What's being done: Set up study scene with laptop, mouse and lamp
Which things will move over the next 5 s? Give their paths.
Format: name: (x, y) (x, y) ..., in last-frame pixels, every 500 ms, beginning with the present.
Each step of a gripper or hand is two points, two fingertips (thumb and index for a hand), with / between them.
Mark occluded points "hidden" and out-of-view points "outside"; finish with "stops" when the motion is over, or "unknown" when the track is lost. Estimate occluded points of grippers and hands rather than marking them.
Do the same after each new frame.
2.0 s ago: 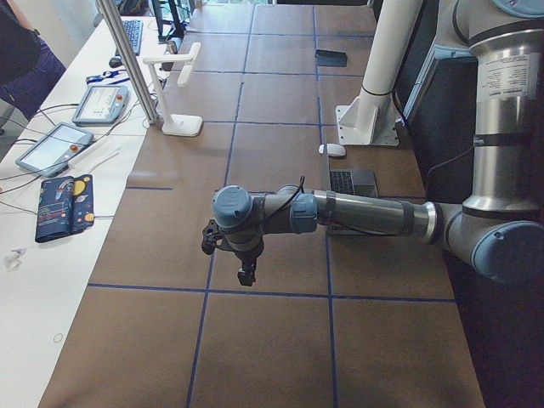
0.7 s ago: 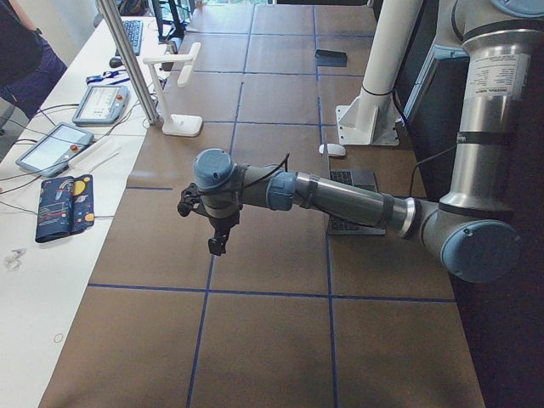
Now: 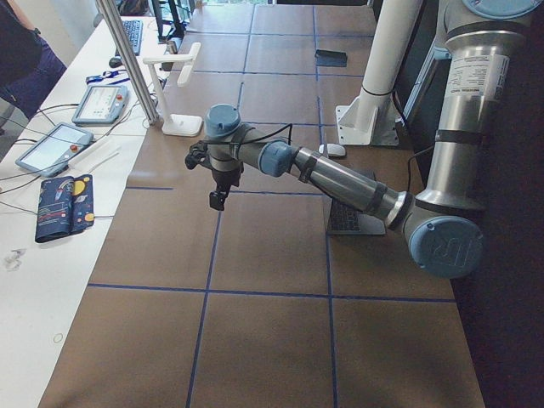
grey laptop: (350, 199) (350, 199) (350, 199) (350, 199) (350, 199) (350, 199) (333, 201) (316, 202) (287, 181) (257, 160) (236, 145)
robot's left gripper: (221, 209)/(235, 187) (249, 166)/(268, 150) (293, 152)/(316, 140) (309, 155)/(333, 149) (312, 165)/(334, 160) (318, 166)/(325, 165) (313, 165)/(315, 165) (296, 160)/(297, 161) (262, 136)/(264, 136) (231, 119)/(232, 119) (211, 105)/(212, 105)

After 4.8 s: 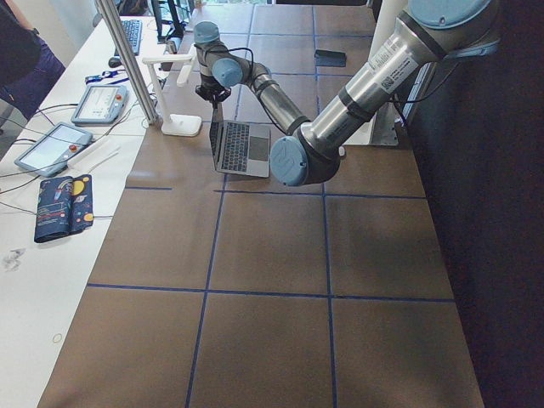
robot's left gripper: (216, 108)/(217, 108) (208, 106)/(209, 106) (205, 107)/(211, 108) (195, 106)/(211, 107) (192, 135)/(214, 132) (193, 172)/(216, 160) (206, 217)/(223, 197) (212, 228)/(228, 205) (212, 225)/(228, 203) stops
robot's right gripper: outside outside outside outside outside (285, 1)/outside (285, 11)/(285, 5) (298, 25)/(299, 20) (308, 35)/(310, 30) (315, 50)/(317, 43) (320, 56)/(321, 49)

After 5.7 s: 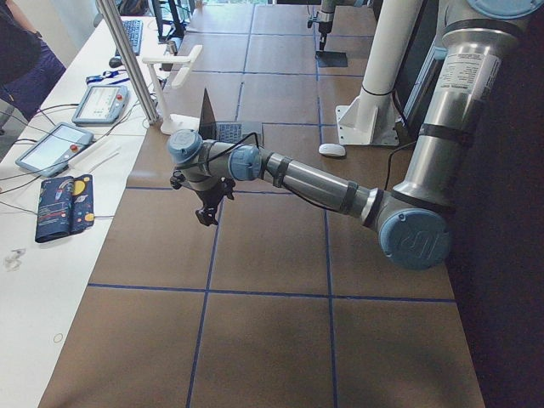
black mouse pad: (332, 59) (322, 63) (312, 68) (296, 76) (270, 90) (243, 104) (241, 107) stops
robot's left gripper: (216, 223)/(231, 200) (216, 223)/(231, 200) (216, 222)/(231, 199) (216, 221)/(230, 198) (214, 220)/(229, 197) (215, 220)/(229, 197) (214, 219)/(229, 196) (214, 204)/(230, 183) (238, 173)/(251, 154) (274, 157)/(285, 141) (305, 151)/(313, 136)
robot's right gripper: (321, 56)/(321, 54) (320, 55)/(320, 55) (309, 58)/(309, 58) (287, 68)/(287, 68) (257, 82)/(257, 82) (233, 93)/(233, 93) (228, 97)/(229, 97) (227, 89)/(232, 84) (235, 61)/(236, 52) (253, 29)/(250, 21) (279, 6)/outside

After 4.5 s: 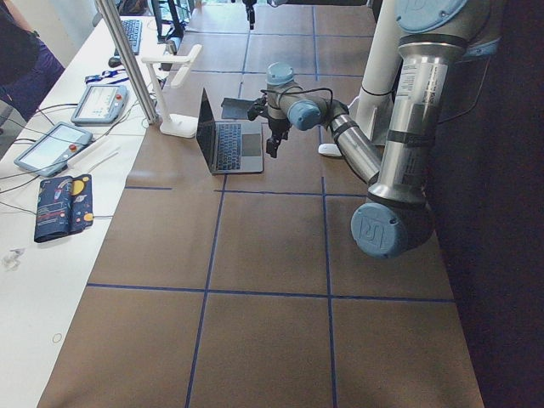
white computer mouse: (332, 150) (332, 150) (332, 150) (332, 150) (332, 150) (332, 150) (331, 150) (326, 148) (318, 142) (303, 129) (285, 112)
human hand on the left: outside outside outside outside outside (31, 35)/(34, 44) (31, 67)/(33, 74) (29, 88)/(32, 94) (24, 93)/(28, 100) stops
human hand on the right: outside outside outside (39, 38)/(45, 42) (42, 42)/(48, 46) (45, 46)/(51, 50) stops
robot's left gripper: (274, 157)/(285, 141) (305, 151)/(313, 136) (334, 153)/(340, 139) (337, 155)/(343, 141) (337, 157)/(342, 144) (337, 157)/(341, 147) (336, 157)/(340, 148) (333, 155)/(336, 146) (324, 151)/(327, 142) (310, 136)/(313, 126) (293, 120)/(296, 110)
robot's right gripper: (253, 29)/(250, 21) (279, 6)/outside (286, 0)/outside stops

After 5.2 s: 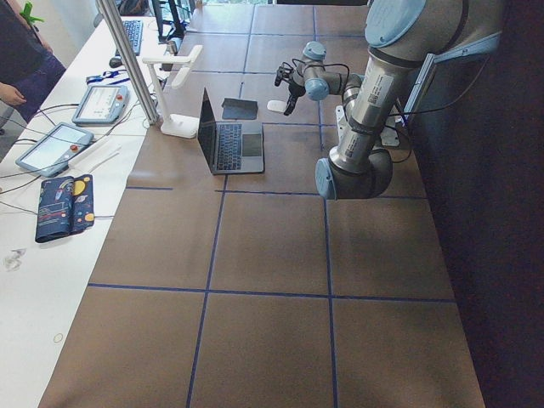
white computer mouse: (280, 106) (262, 102) (245, 99) (234, 97) (234, 102) (235, 105) hidden hidden hidden hidden (235, 105)
robot's left gripper: (286, 115)/(289, 106) (263, 105)/(265, 96) (245, 102)/(247, 93) (239, 103)/(242, 95) (238, 103)/(243, 91) (245, 101)/(249, 89) (258, 115)/(264, 101) (249, 144)/(258, 130) (230, 196)/(241, 177) (242, 256)/(250, 230) (254, 285)/(260, 255)

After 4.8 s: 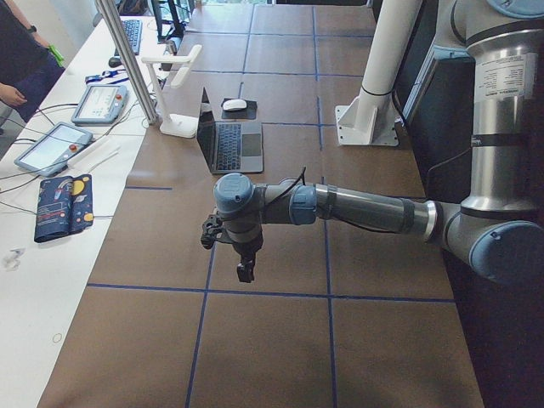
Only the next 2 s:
robot's left gripper: (251, 278)/(258, 249) (260, 293)/(266, 262) (267, 304)/(272, 273) stops

